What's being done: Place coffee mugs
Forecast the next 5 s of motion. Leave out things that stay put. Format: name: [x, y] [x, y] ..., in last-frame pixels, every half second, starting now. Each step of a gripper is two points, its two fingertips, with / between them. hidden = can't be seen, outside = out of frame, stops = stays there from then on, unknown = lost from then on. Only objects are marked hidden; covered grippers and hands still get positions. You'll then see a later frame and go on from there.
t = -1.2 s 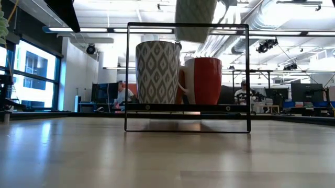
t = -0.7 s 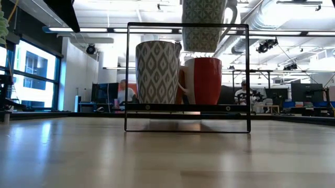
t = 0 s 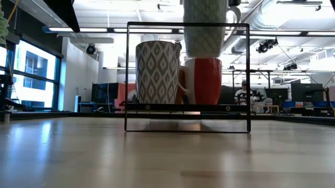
green floral patterned mug: [207, 25] [214, 41] [214, 54] [212, 59] [211, 64] [209, 69] [207, 71] stops
robot's left gripper: [79, 32]/[80, 32] [79, 32]/[80, 32] [79, 32]/[80, 32] [79, 32]/[80, 32] [80, 32]/[80, 32] [80, 32]/[80, 32] [80, 32]/[80, 32] [80, 32]/[80, 32] [80, 32]/[80, 32] [68, 27]/[67, 27] [52, 22]/[49, 16]
robot's right gripper: [209, 37]/[209, 37] [217, 51]/[217, 51] [218, 62]/[218, 62] [213, 71]/[213, 71] [211, 72]/[211, 72] [214, 79]/[214, 79] [210, 78]/[213, 78] [214, 77]/[219, 77] [203, 51]/[209, 53] outside outside

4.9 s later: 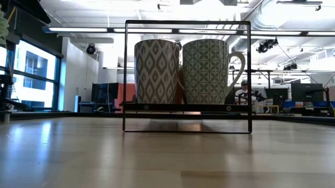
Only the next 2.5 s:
robot's left gripper: [51, 21]/[48, 17] [63, 14]/[60, 8] [65, 4]/outside [56, 7]/[47, 0] [46, 8]/outside [46, 8]/outside
robot's right gripper: outside [254, 18]/[252, 26] [256, 11]/[255, 19] [263, 6]/[260, 15] stops

